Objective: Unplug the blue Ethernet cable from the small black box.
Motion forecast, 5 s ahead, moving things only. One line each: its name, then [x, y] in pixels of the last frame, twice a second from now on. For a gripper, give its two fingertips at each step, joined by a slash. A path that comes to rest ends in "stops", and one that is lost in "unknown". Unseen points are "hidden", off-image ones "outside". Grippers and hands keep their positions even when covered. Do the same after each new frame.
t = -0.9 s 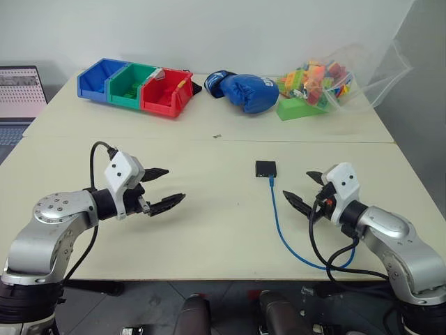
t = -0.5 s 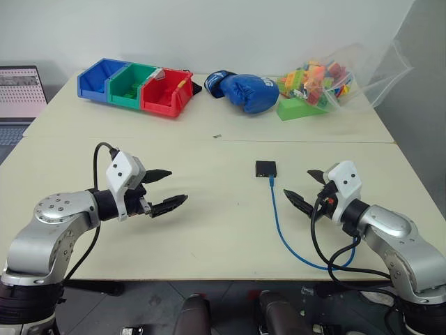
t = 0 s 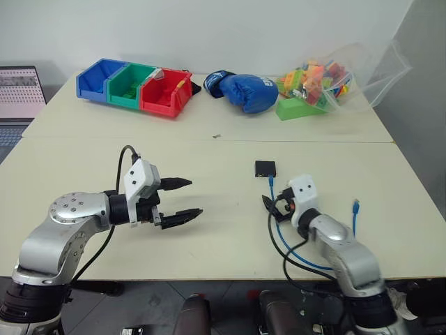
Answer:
small black box: [266, 169] [264, 169] [252, 173] [217, 189] [213, 194] [208, 198] [207, 204] [209, 208] [210, 209] [209, 211] [195, 204]
blue Ethernet cable: [312, 234] [312, 234] [313, 232] [311, 225] [311, 224] [311, 223] [307, 227] [308, 230] [309, 231] [309, 232] [322, 237]
left gripper: [192, 182]/[203, 210] [200, 184]/[208, 217] [197, 184]/[205, 212] [204, 188]/[207, 208] [210, 192]/[211, 201] [210, 195]/[211, 199] [208, 202]/[210, 206] [211, 205]/[212, 209] [212, 206]/[213, 210] [210, 208]/[211, 212] [197, 201]/[198, 206]
right gripper: [262, 195]/[288, 184] [262, 185]/[276, 182] [260, 182]/[263, 180] [235, 184]/[234, 179] [230, 188]/[229, 181] [226, 190]/[225, 184] [233, 214]/[232, 187] [223, 213]/[229, 189] [222, 210]/[228, 192] [223, 209]/[226, 202] [245, 204]/[247, 200]

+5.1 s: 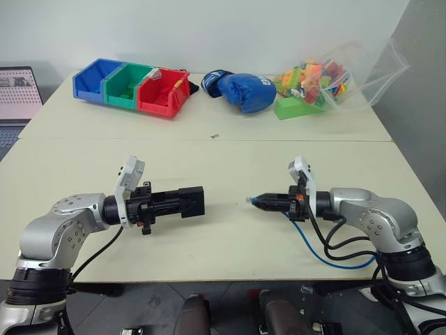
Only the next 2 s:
small black box: [192, 202] [198, 201] [191, 186] [184, 172] [179, 160]
blue Ethernet cable: [325, 239] [337, 203] stops
left gripper: [194, 200]/[195, 204] [199, 200]/[201, 204] [183, 187]/[191, 192] [167, 174]/[182, 180] [148, 170]/[169, 177]
right gripper: [251, 202]/[252, 199] [281, 153]/[285, 151] [263, 164]/[272, 154] [246, 175]/[259, 157] [233, 186]/[250, 162]

